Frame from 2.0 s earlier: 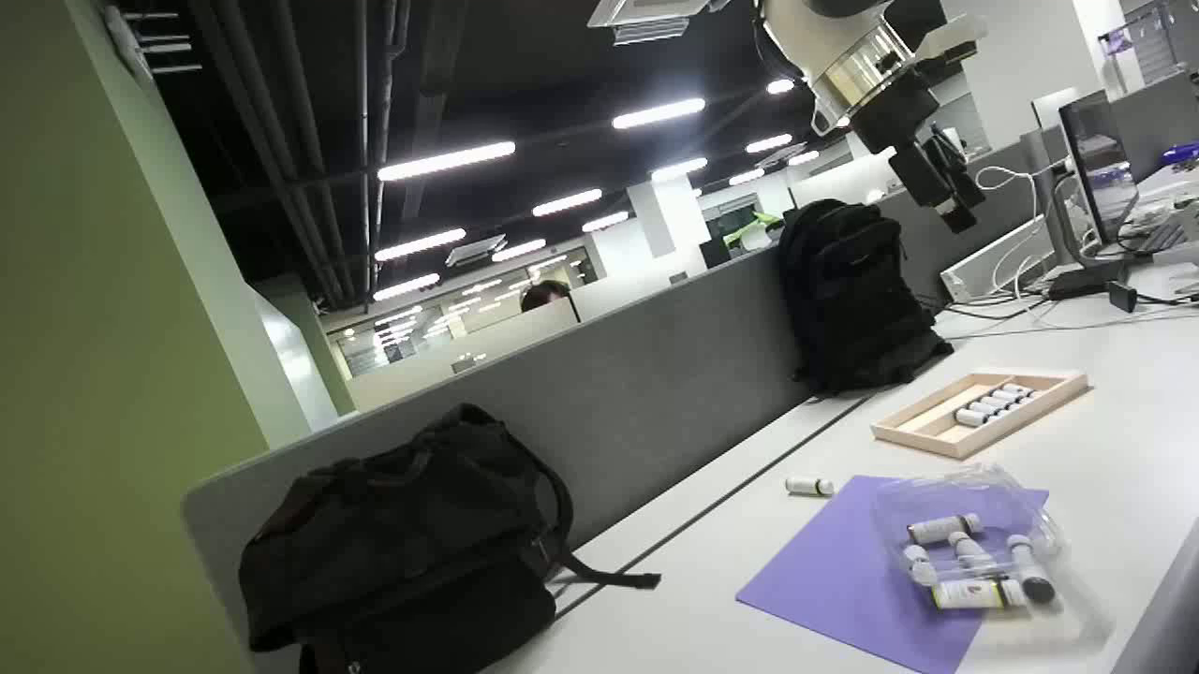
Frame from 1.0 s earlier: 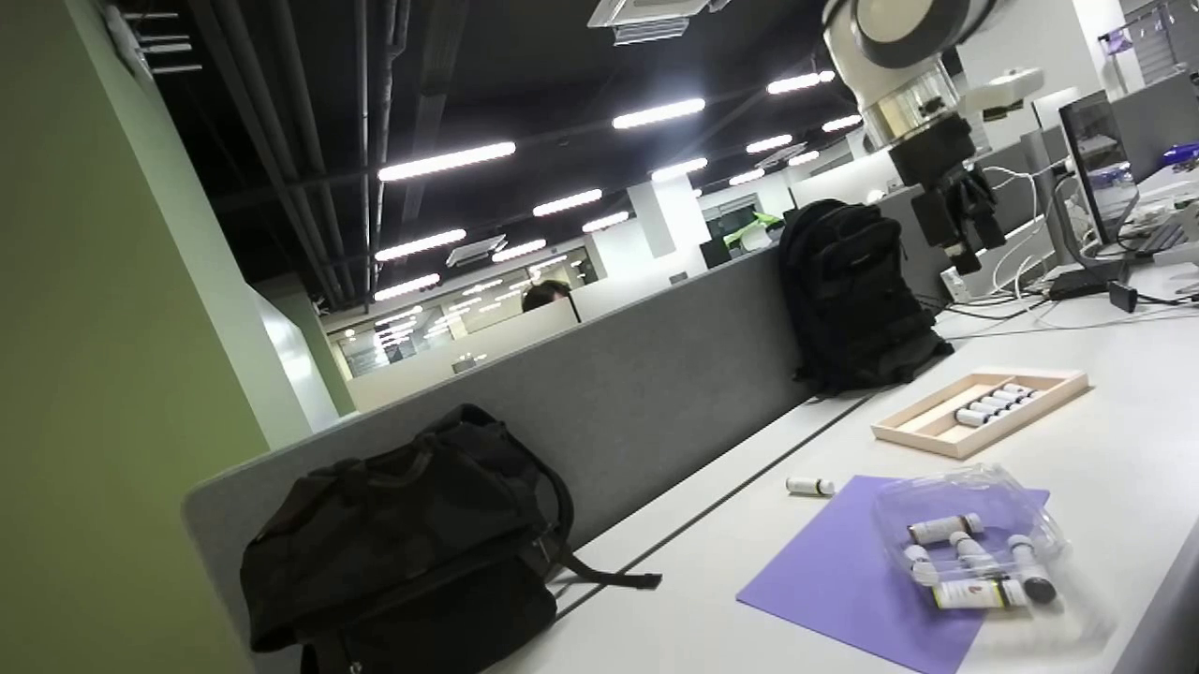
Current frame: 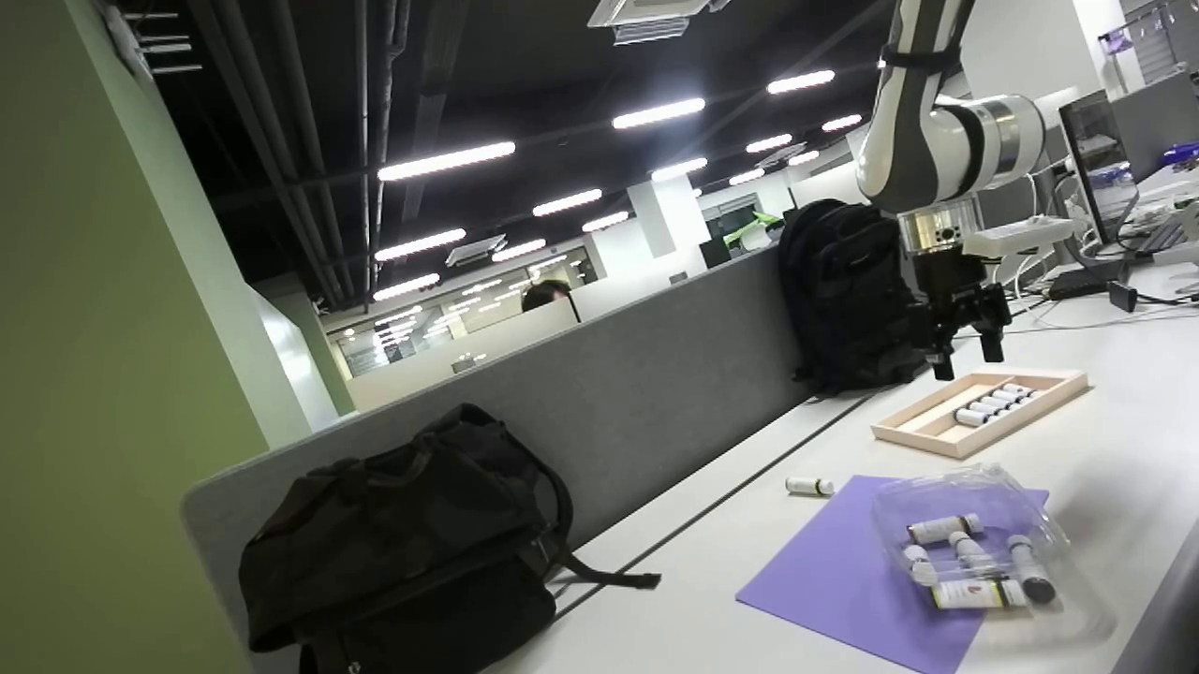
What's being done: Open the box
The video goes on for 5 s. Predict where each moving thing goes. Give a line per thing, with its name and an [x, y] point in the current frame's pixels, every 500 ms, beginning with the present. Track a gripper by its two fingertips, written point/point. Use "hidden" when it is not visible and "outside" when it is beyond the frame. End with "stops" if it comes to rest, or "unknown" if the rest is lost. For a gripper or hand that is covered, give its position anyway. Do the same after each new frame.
gripper: [990, 360]/[946, 377] [1002, 369]/[956, 380] [998, 400]/[953, 397] [1000, 434]/[954, 426] [996, 442]/[952, 432] [999, 455]/[957, 439] [1000, 457]/[963, 438] [994, 455]/[959, 434] [985, 451]/[949, 424] [982, 455]/[943, 424] [982, 464]/[943, 431]

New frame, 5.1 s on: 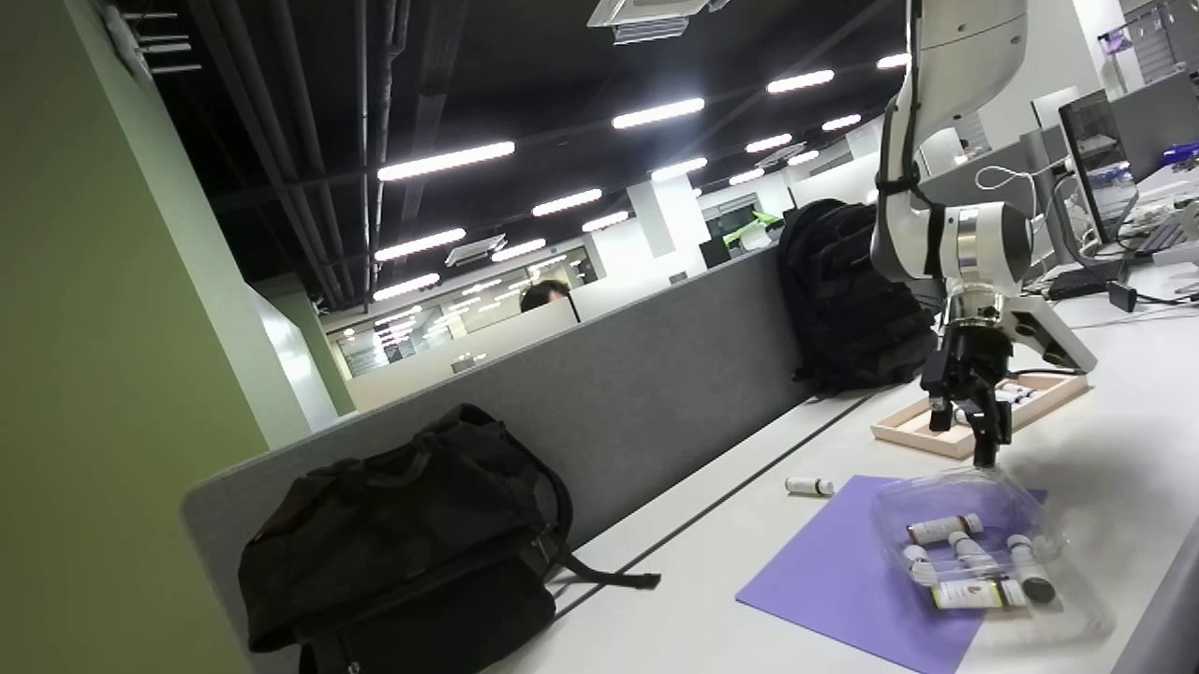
clear plastic clamshell box: [970, 541] [970, 541] [969, 539] [968, 534] [966, 531] [964, 529] [961, 526] [959, 524] [952, 522] [941, 522] [918, 532]
gripper: [983, 465]/[943, 433] [978, 467]/[939, 433] [965, 464]/[927, 426] [952, 458]/[915, 416] [927, 453]/[892, 410] [912, 457]/[876, 413] [899, 462]/[863, 415] [885, 469]/[850, 421] [865, 475]/[831, 427] [848, 469]/[816, 421] [840, 459]/[811, 411]

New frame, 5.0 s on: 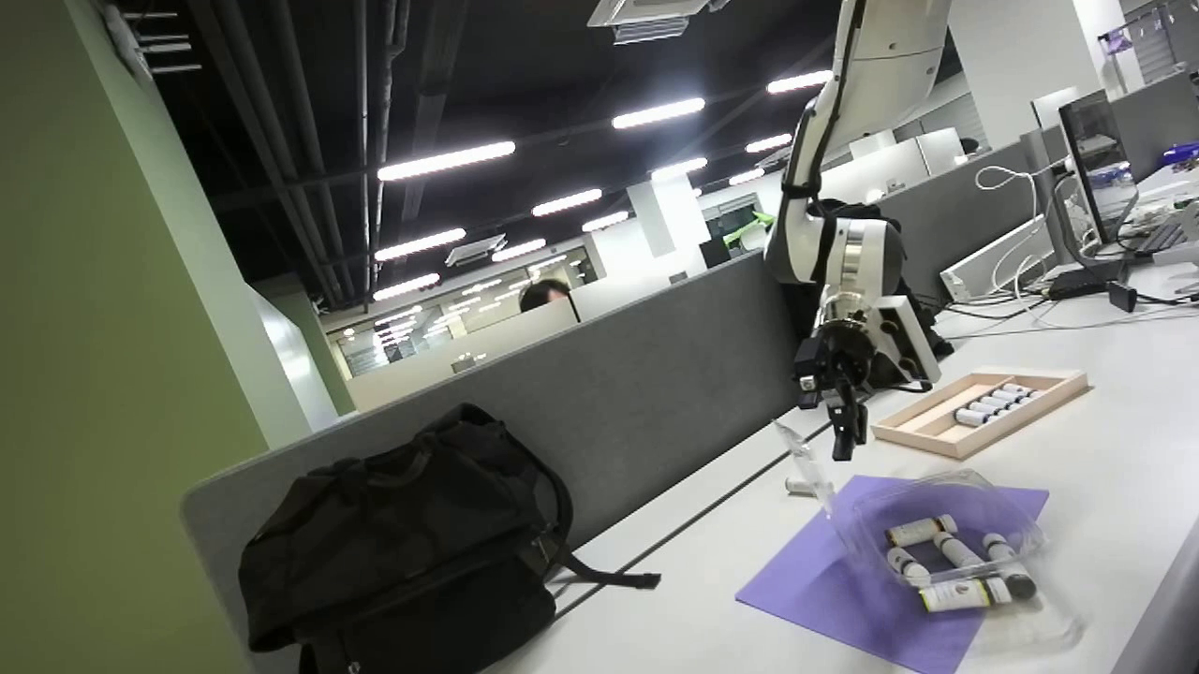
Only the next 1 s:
clear plastic clamshell box: [918, 532] [897, 567] [897, 567]
gripper: [840, 459]/[811, 411] [836, 439]/[808, 393] [832, 436]/[803, 407]

